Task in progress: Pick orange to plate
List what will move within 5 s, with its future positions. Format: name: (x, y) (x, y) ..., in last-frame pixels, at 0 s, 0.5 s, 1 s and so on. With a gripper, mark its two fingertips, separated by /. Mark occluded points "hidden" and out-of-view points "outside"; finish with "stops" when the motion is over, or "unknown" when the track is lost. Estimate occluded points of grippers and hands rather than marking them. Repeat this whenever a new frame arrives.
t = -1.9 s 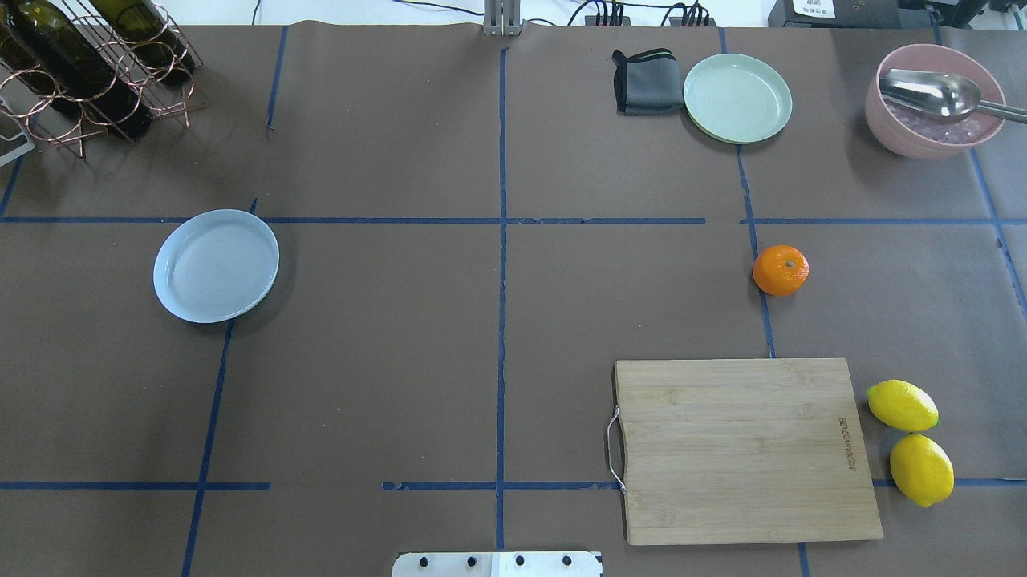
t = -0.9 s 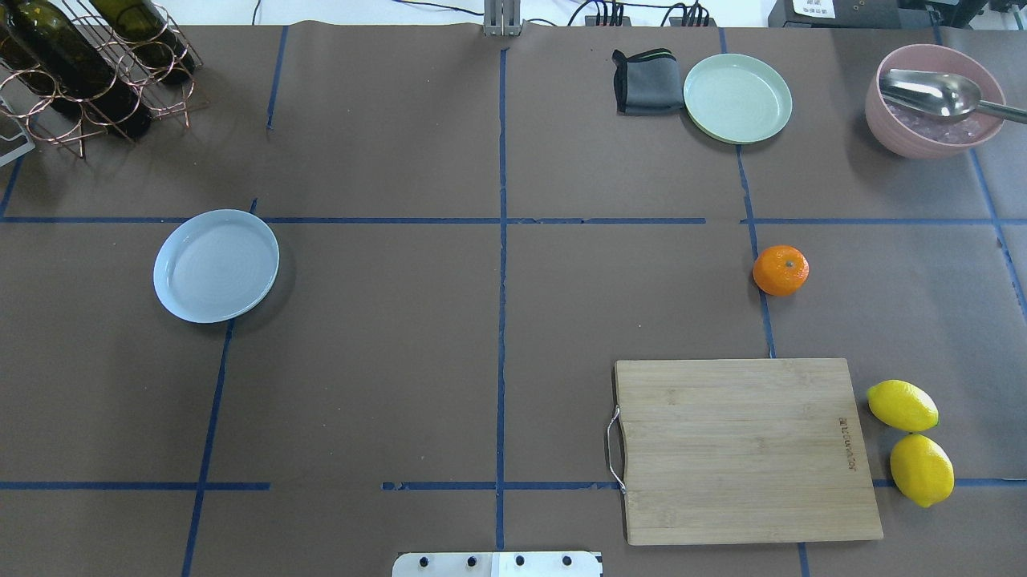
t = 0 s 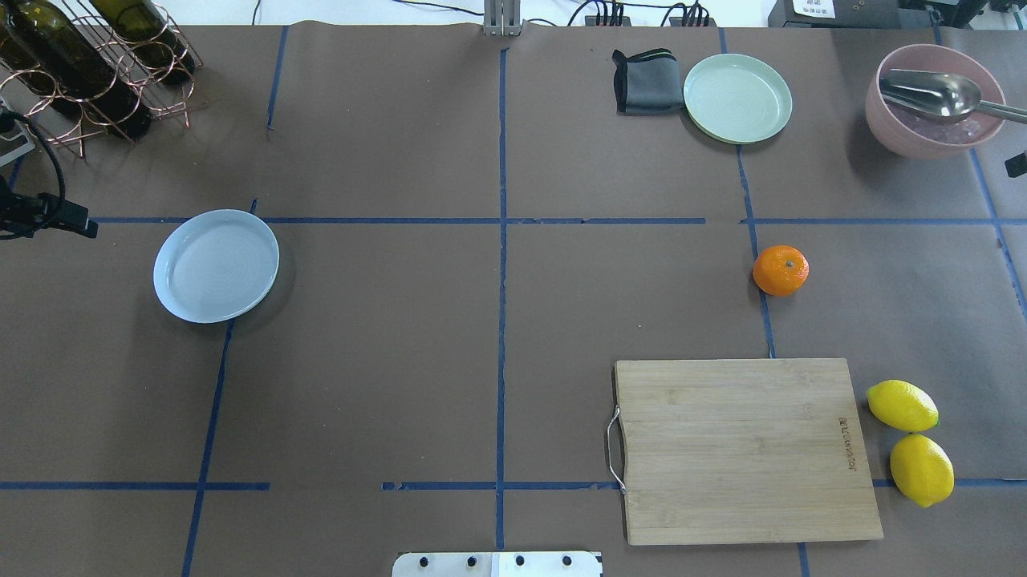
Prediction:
light blue plate: (217, 266) (217, 266) (217, 266) (222, 266) (223, 252) (274, 195) (399, 204) (486, 262) (511, 292) stops
robot's left gripper: (36, 231)/(94, 233) (105, 267)/(159, 260) (139, 278)/(189, 270) (160, 278)/(184, 274) (170, 271)/(171, 271) (202, 209)/(204, 208) (359, 237)/(360, 236) (446, 294)/(447, 293) (454, 318)/(456, 317) (409, 300)/(457, 274) (369, 259)/(427, 234)
robot's right gripper: (1012, 171)/outside (976, 173)/outside (965, 168)/(1020, 176) (963, 165)/(1018, 173) (960, 165)/(1015, 173) (944, 173)/(1000, 179) (882, 188)/(941, 195) (820, 204)/(878, 212) (811, 209)/(869, 217) (786, 230)/(844, 236) (760, 265)/(817, 265)

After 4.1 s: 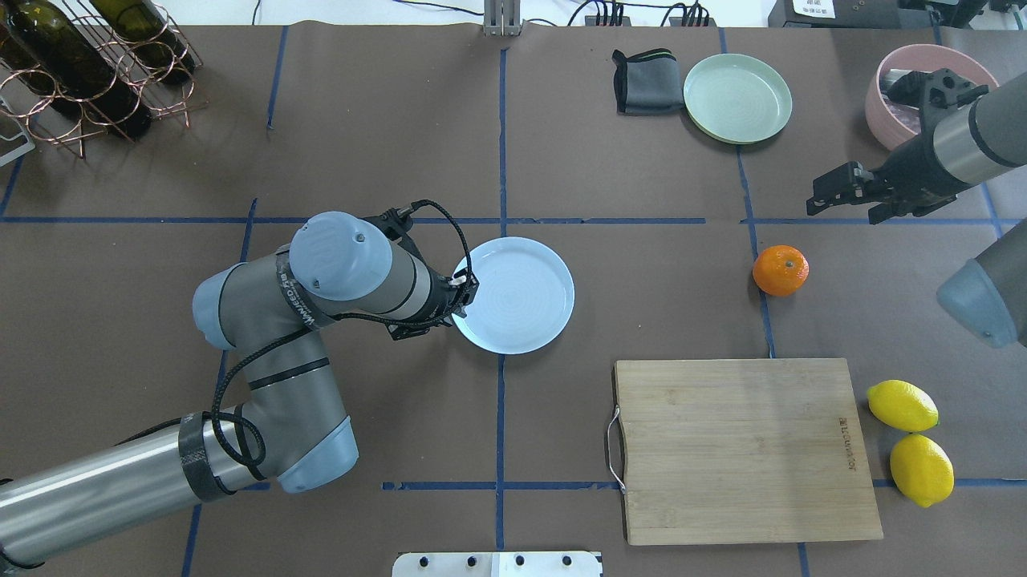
orange: (780, 271) (780, 271) (780, 271) (780, 271) (778, 270) (770, 265) (697, 263) (567, 268) (515, 280) stops
robot's left gripper: (449, 319)/(458, 313) (401, 293)/(453, 265) (365, 257)/(424, 232) (353, 253)/(412, 228) (343, 254)/(402, 229) (305, 216)/(368, 199) (195, 150)/(262, 151) (24, 122)/(97, 145) outside outside outside
robot's right gripper: (810, 210)/(868, 218) (779, 236)/(837, 241) (759, 268)/(817, 267) (757, 271)/(815, 269) (753, 269)/(807, 267) (744, 262)/(790, 261) (659, 242)/(706, 243) (538, 262)/(585, 266) (490, 276)/(536, 280) (482, 277)/(540, 280) (515, 233)/(582, 235)

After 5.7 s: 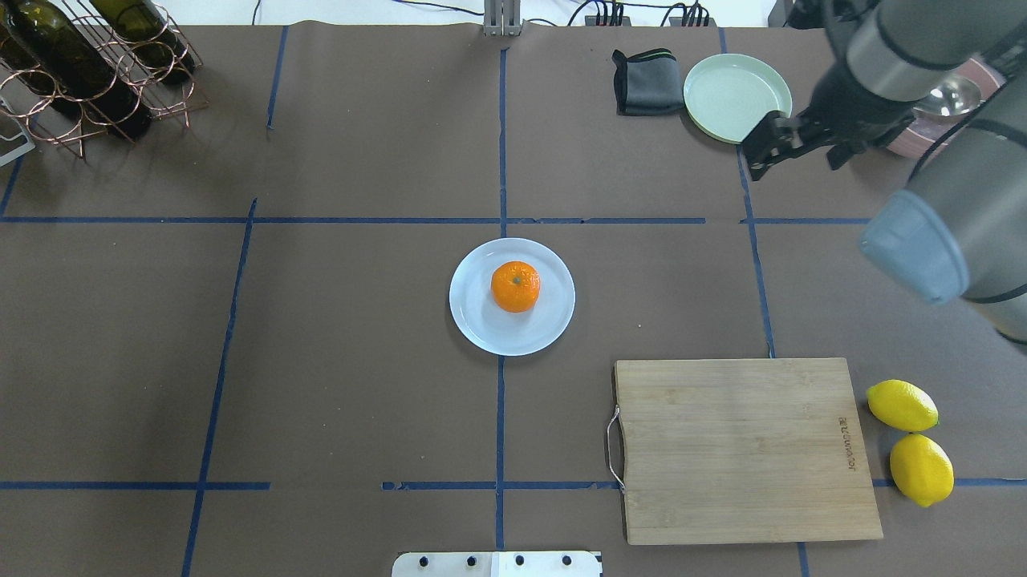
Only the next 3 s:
robot's right gripper: (750, 176)/(823, 166) (931, 175)/(1001, 161) outside outside outside outside outside

